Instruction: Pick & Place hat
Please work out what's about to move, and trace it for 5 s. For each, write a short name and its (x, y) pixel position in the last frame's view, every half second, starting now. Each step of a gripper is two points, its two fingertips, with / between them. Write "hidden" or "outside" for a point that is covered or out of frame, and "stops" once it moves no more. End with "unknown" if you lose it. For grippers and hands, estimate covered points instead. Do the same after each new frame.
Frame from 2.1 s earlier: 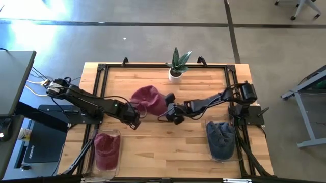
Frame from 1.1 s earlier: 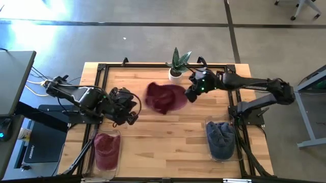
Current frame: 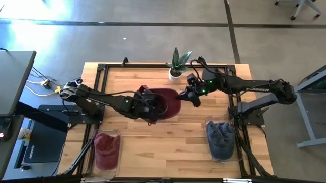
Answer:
maroon baseball cap: (160, 104) (162, 104) (165, 104) (165, 128) (160, 134) (158, 124) (158, 124) (158, 124) (160, 124) (169, 124) (171, 123)
robot's left gripper: (158, 98)/(158, 98) (161, 107)/(161, 107) (150, 117)/(150, 117) (142, 115)/(142, 115) (135, 123)/(135, 123) (133, 128)/(133, 128) (129, 125)/(129, 125) (129, 131)/(129, 131) (134, 136)/(134, 136) (153, 127)/(153, 129) (162, 128)/(162, 136)
robot's right gripper: (176, 99)/(176, 99) (181, 98)/(181, 98) (184, 98)/(184, 98) (179, 115)/(179, 115) (168, 116)/(168, 116) (169, 101)/(170, 96) (170, 130)/(169, 124) (157, 139)/(156, 133) (158, 142)/(158, 141) (179, 132)/(179, 131) (183, 125)/(183, 125)

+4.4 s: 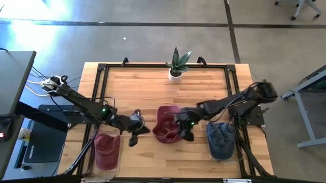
maroon baseball cap: (168, 125) (171, 123) (174, 121) (173, 119) (173, 116) (172, 126) (171, 114) (168, 114) (167, 116) stops
robot's left gripper: (149, 132)/(149, 133) (161, 128)/(161, 135) (167, 130)/(168, 137) (164, 128)/(164, 128) (163, 116)/(163, 116) (162, 125)/(162, 125) (160, 116)/(160, 116) (165, 125)/(165, 125) (164, 127)/(164, 127) (161, 128)/(162, 130) (146, 115)/(151, 118)
robot's right gripper: (176, 134)/(176, 134) (183, 125)/(184, 125) (183, 126)/(183, 126) (183, 125)/(183, 125) (180, 115)/(181, 115) (179, 121)/(179, 121) (178, 114)/(178, 114) (177, 120)/(177, 114) (173, 128)/(171, 123) (175, 128)/(175, 128) (176, 132)/(176, 132)

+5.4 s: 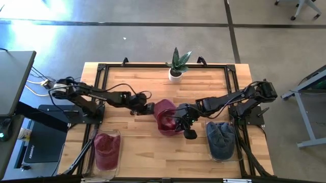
maroon baseball cap: (168, 117) (169, 117) (169, 120) (170, 121) (171, 121) (173, 124) (171, 128) stops
robot's left gripper: (149, 114)/(154, 113) (153, 109)/(155, 109) (155, 109)/(156, 109) (155, 111)/(159, 111) (161, 112)/(163, 112) (165, 116)/(165, 117) (165, 119)/(165, 119) (163, 118)/(163, 118) (164, 118)/(164, 118) (163, 119)/(163, 119) (162, 120)/(162, 120)
robot's right gripper: (176, 132)/(176, 132) (175, 132)/(175, 131) (174, 131)/(174, 131) (174, 131)/(174, 131) (174, 130)/(174, 130) (172, 116)/(172, 116) (176, 123)/(176, 121) (179, 131)/(179, 125) (176, 132)/(177, 131) (181, 125)/(181, 125) (171, 132)/(171, 132)

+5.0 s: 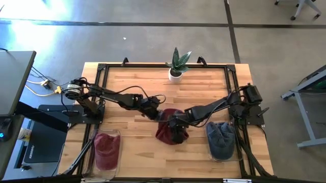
maroon baseball cap: (172, 127) (173, 127) (172, 126) (172, 126) (171, 127) (170, 125) (172, 122) (175, 121) (180, 124) (184, 125) (184, 123)
robot's left gripper: (162, 120)/(162, 120) (161, 124)/(161, 124) (161, 122)/(161, 122) (162, 121)/(162, 121) (161, 124)/(161, 124) (162, 122)/(162, 122) (150, 109)/(152, 112) (167, 128)/(167, 128) (166, 125)/(166, 125) (161, 123)/(161, 123) (175, 126)/(175, 126)
robot's right gripper: (171, 132)/(171, 132) (178, 129)/(178, 129) (185, 132)/(186, 126) (187, 141)/(187, 131) (188, 133)/(188, 132) (188, 133)/(188, 133) (185, 126)/(185, 125) (187, 126)/(187, 125) (195, 129)/(195, 129) (197, 132)/(197, 131) (194, 123)/(195, 123)

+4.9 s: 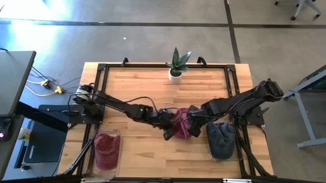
maroon baseball cap: (183, 123) (185, 123) (185, 121) (183, 117) (184, 115) (183, 114) (181, 115) (175, 118) (173, 120) (172, 123) (171, 135)
robot's left gripper: (174, 127)/(174, 127) (177, 124)/(177, 124) (170, 123)/(170, 123) (165, 115)/(165, 115) (162, 116)/(162, 116) (151, 124)/(151, 124) (149, 127)/(149, 127) (157, 121)/(157, 121) (169, 117)/(168, 126) (166, 116)/(166, 123) (164, 130)/(164, 131)
robot's right gripper: (195, 124)/(195, 124) (195, 124)/(195, 123) (198, 131)/(199, 130) (196, 127)/(197, 125) (188, 130)/(189, 123) (188, 134)/(188, 127) (186, 126)/(186, 125) (179, 127)/(179, 126) (176, 125)/(176, 125) (175, 124)/(175, 123) (179, 133)/(178, 131)

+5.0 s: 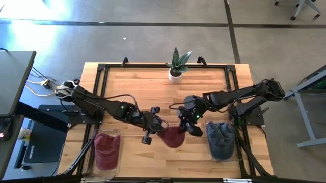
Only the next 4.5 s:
maroon baseball cap: (172, 135) (164, 134) (163, 135) (167, 139) (172, 143) (172, 142) (171, 140) (170, 142) (165, 141) (142, 141)
robot's left gripper: (164, 129)/(164, 130) (163, 133)/(163, 133) (162, 134)/(162, 134) (163, 132)/(163, 132) (164, 135)/(164, 136) (166, 131)/(163, 141) (170, 132)/(167, 141) (168, 140)/(167, 140) (164, 140)/(164, 140) (141, 141)/(141, 141)
robot's right gripper: (179, 132)/(178, 131) (182, 128)/(179, 120) (176, 128)/(173, 120) (174, 143)/(170, 139) (174, 143)/(174, 142) (172, 139)/(172, 139) (172, 136)/(172, 136) (175, 137)/(175, 137) (182, 139)/(179, 137) (184, 128)/(180, 124)

